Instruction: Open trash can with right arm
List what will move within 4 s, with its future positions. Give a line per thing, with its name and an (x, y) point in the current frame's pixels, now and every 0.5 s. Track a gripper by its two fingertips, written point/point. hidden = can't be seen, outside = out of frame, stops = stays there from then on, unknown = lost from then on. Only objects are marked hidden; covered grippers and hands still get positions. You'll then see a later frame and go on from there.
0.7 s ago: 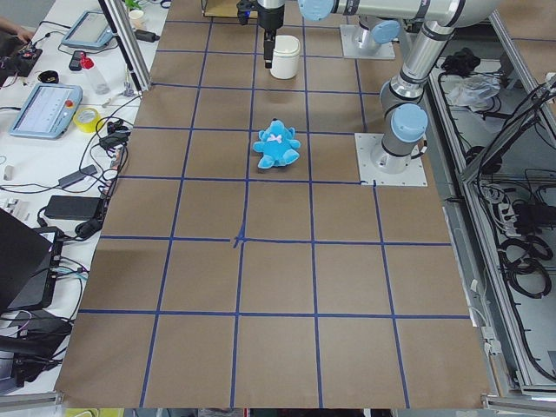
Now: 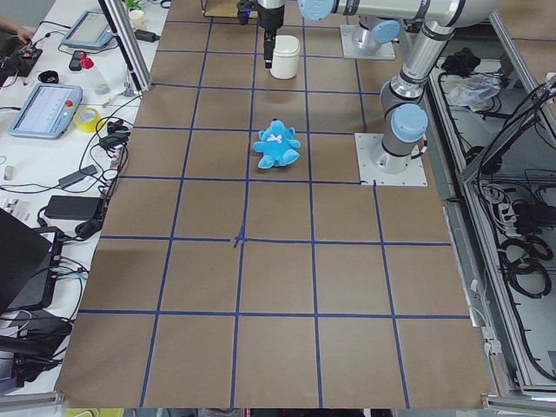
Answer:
right gripper: (272, 21)/(272, 19) (276, 28)/(276, 26) (279, 35)/(279, 33) (283, 41)/(283, 40) (285, 44)/(285, 43) (282, 37)/(282, 36) (279, 28)/(279, 27) (275, 24)/(275, 22) (273, 21)/(273, 19)

